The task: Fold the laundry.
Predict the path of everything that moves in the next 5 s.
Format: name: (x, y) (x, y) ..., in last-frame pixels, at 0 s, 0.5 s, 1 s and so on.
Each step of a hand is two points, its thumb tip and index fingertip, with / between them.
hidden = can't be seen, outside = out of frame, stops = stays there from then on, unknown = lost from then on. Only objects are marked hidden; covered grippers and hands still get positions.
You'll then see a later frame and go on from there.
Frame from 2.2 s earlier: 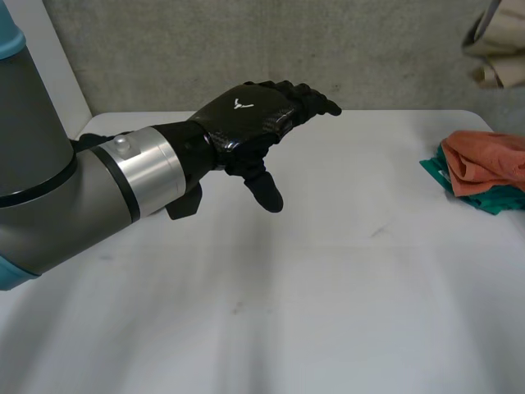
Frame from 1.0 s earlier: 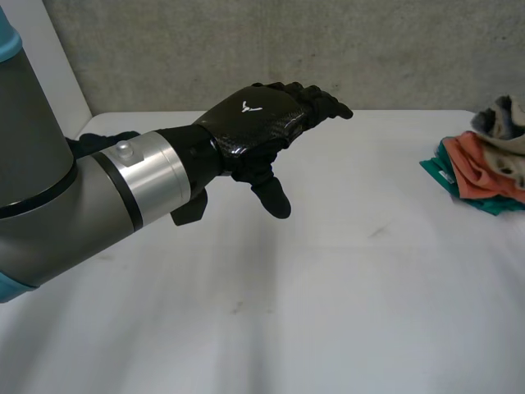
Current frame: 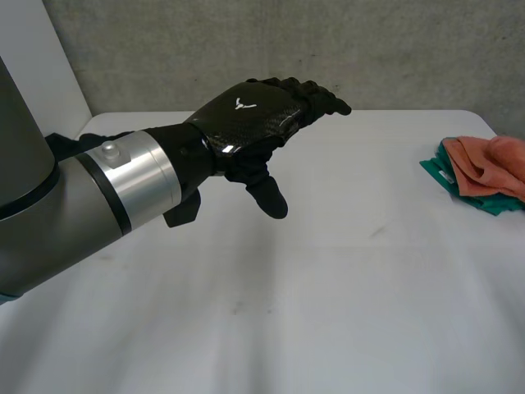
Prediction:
dark navy shorts: (97, 187) (97, 187) (148, 198) (278, 224) (323, 250) (328, 254) (225, 137) (234, 167) (269, 222) (270, 222) (267, 208)
left robot hand: (280, 214)/(347, 110) (169, 191)/(195, 126) (152, 184)/(160, 144) (275, 202)/(300, 164) (232, 197)/(264, 140) (232, 227)/(246, 199) (237, 98)/(246, 71) (294, 145)/(326, 87) (272, 171)/(309, 75) (173, 217)/(192, 173) (182, 188)/(198, 161)
right robot hand: outside outside (359, 216)/(334, 143) (398, 197)/(378, 124) (405, 188)/(384, 110) (403, 203)/(379, 128) (406, 202)/(384, 126) (423, 192)/(406, 115) (399, 216)/(377, 141) (297, 305)/(269, 248) (306, 253)/(283, 222)

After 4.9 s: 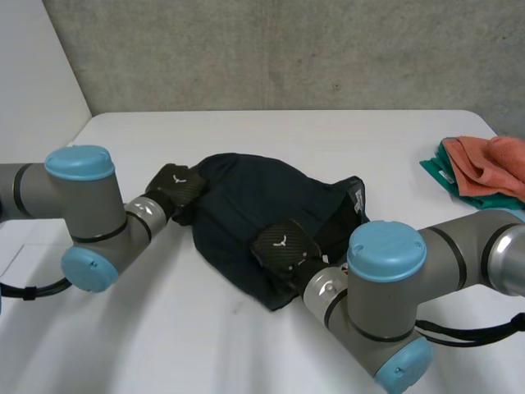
dark navy shorts: (274, 224) (240, 177) (217, 244) (216, 243) (215, 242) (215, 237) (230, 158) (276, 63) (280, 177) (287, 221) (294, 264)
left robot hand: (187, 220)/(201, 193) (176, 109)/(199, 79) (204, 187)/(232, 140) (179, 208)/(201, 169) (154, 229)/(170, 198) (136, 219)/(149, 195) (134, 95)/(141, 76) outside (193, 222)/(205, 185) (195, 225)/(213, 187) (197, 228)/(221, 189)
right robot hand: (283, 287)/(258, 256) (370, 158)/(356, 121) (354, 187)/(340, 131) (338, 212)/(317, 149) (321, 236)/(295, 167) (305, 255)/(283, 189) (325, 124)/(312, 84) outside (368, 203)/(352, 173) (393, 258)/(372, 228) (418, 314)/(392, 283)

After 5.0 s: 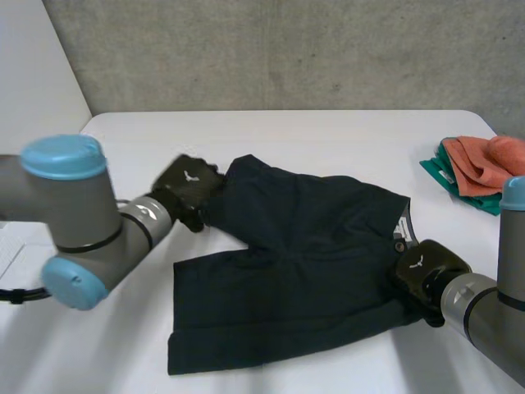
dark navy shorts: (294, 264) (294, 264) (292, 263) (292, 260) (292, 260) (306, 281) (319, 262) (328, 225) (326, 231) (345, 235) (305, 238)
left robot hand: (197, 228)/(221, 189) (205, 220)/(223, 195) (201, 215)/(212, 195) (180, 204)/(206, 154) (191, 320)/(218, 282) (180, 354)/(201, 324) (206, 229)/(230, 194) (246, 164)/(259, 138) (246, 193)/(260, 146) (221, 213)/(247, 148) (189, 201)/(209, 123)
right robot hand: (418, 314)/(392, 283) (417, 314)/(391, 284) (418, 311)/(392, 282) (422, 295)/(399, 263) (422, 291)/(399, 257) (455, 322)/(422, 280) (452, 271)/(427, 236) (418, 212)/(404, 179) (443, 246)/(425, 215) (474, 245)/(458, 209) (284, 256)/(263, 218)

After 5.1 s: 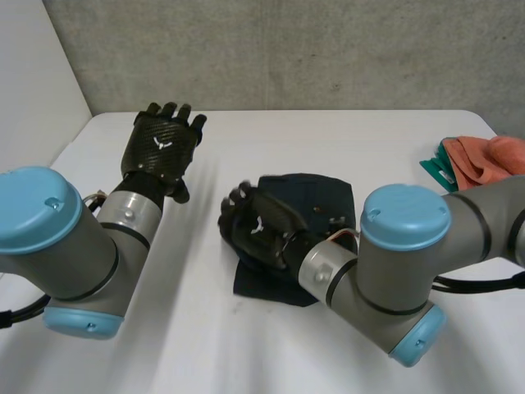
dark navy shorts: (297, 239) (297, 239) (295, 242) (292, 245) (288, 245) (282, 246) (281, 245) (281, 236) (331, 209) (439, 132) (492, 94)
left robot hand: (183, 199)/(201, 118) (263, 223)/(284, 145) (262, 227)/(281, 156) (246, 230)/(260, 172) (245, 244)/(260, 202) (243, 225)/(272, 159) (249, 191)/(302, 100) (254, 199)/(305, 102) (256, 200)/(309, 107) (255, 195)/(312, 103) (258, 193)/(316, 99)
right robot hand: (246, 259)/(224, 220) (333, 234)/(316, 166) (346, 243)/(332, 178) (342, 256)/(330, 199) (341, 249)/(330, 185) (335, 246)/(315, 180) (294, 293)/(270, 231) (290, 278)/(269, 229) (346, 238)/(328, 197) outside outside

